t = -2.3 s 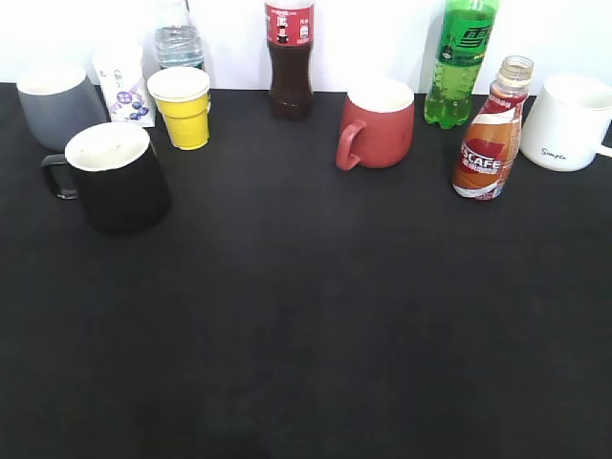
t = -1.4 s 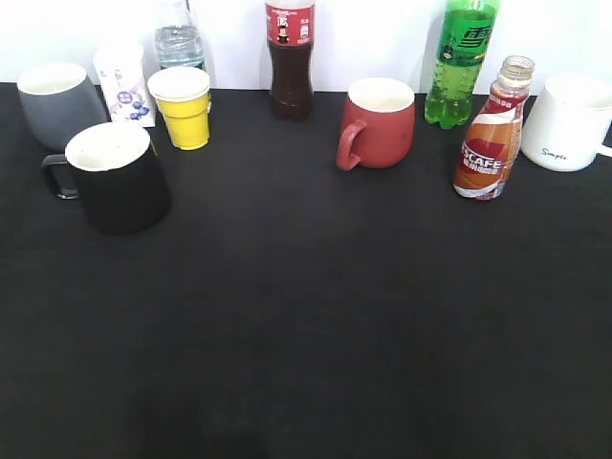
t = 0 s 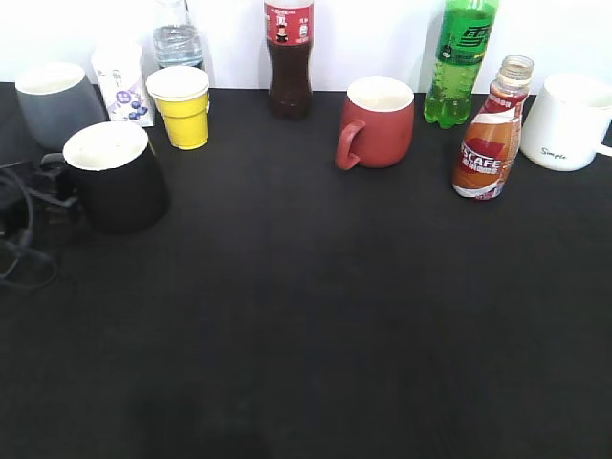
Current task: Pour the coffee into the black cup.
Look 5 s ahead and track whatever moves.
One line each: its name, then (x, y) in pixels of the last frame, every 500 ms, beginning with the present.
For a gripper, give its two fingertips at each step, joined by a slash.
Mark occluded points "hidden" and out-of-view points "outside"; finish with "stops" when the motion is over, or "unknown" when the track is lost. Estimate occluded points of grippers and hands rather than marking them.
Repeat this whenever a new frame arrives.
black mug: (115, 177) (139, 168) (163, 159) (172, 156) (172, 158) (173, 162) (173, 164) (221, 169) (300, 177) (379, 185) (416, 196)
Nescafe coffee bottle: (491, 134) (491, 134) (491, 134) (491, 134) (491, 134) (491, 134) (491, 132) (493, 112) (495, 81) (497, 51) (496, 45)
robot's left gripper: (34, 170)/(71, 173) (72, 150)/(77, 151) (127, 109)/(132, 111) (140, 114)/(144, 116) (140, 115)/(144, 117) (140, 123)/(144, 125) (140, 123)/(144, 125) (140, 124)/(144, 126) (310, 112)/(313, 115) (380, 125)/(384, 128) (387, 134)/(390, 137)
robot's right gripper: outside outside outside outside (576, 179)/outside (505, 194)/(553, 184) (454, 177)/(500, 163) (448, 145)/(482, 134) (436, 82)/(466, 47) (444, 64)/(472, 4) (450, 64)/outside

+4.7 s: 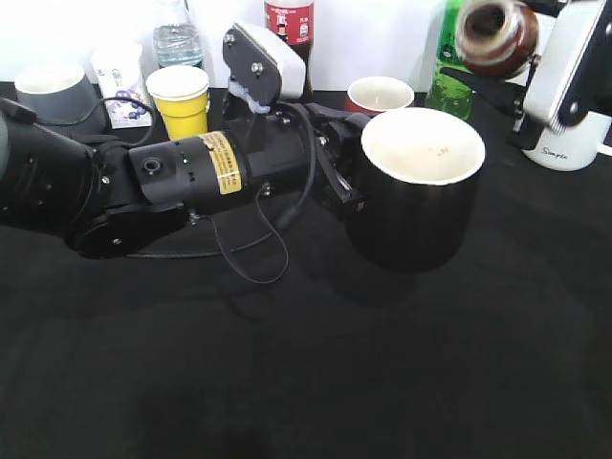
black mug: (414, 188) (417, 200) (417, 200) (417, 201) (416, 203) (416, 204) (372, 168) (201, 139) (136, 148) (139, 160) (139, 160)
Nescafe coffee bottle: (498, 37) (494, 50) (492, 57) (493, 52) (493, 53) (493, 50) (504, 15) (513, 24) (517, 26) (526, 28) (509, 81)
robot's left gripper: (382, 127)/(386, 130) (387, 134)/(390, 137) (387, 134)/(391, 137) (388, 135)/(391, 138) (387, 136)/(391, 140) (387, 137)/(391, 140) (363, 121)/(367, 124) (127, 102)/(131, 104) (92, 141)/(96, 142) (72, 170)/(91, 171) (55, 127)/(76, 131)
robot's right gripper: (447, 65)/(470, 0) (451, 64)/outside (459, 58)/outside (460, 50)/outside (464, 44)/outside (464, 42)/outside (443, 53)/outside (451, 59)/(486, 41) (455, 51)/(490, 35) (458, 46)/(494, 31) (455, 120)/(491, 105)

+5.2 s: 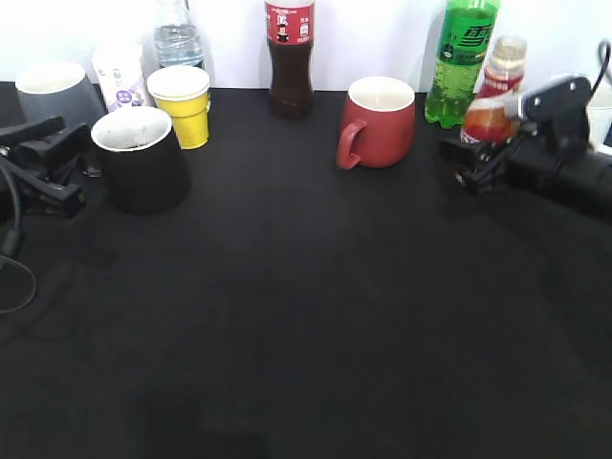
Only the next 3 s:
Nescafe coffee bottle: (491, 118) (489, 127) stops
robot's left gripper: (61, 127)/(82, 133) (59, 122)/(80, 127) (35, 148)/(68, 154) outside/(27, 202) outside stops
robot's right gripper: (446, 148)/(480, 133) (440, 158)/(482, 144) (477, 183)/(527, 173) (555, 131)/outside outside stops

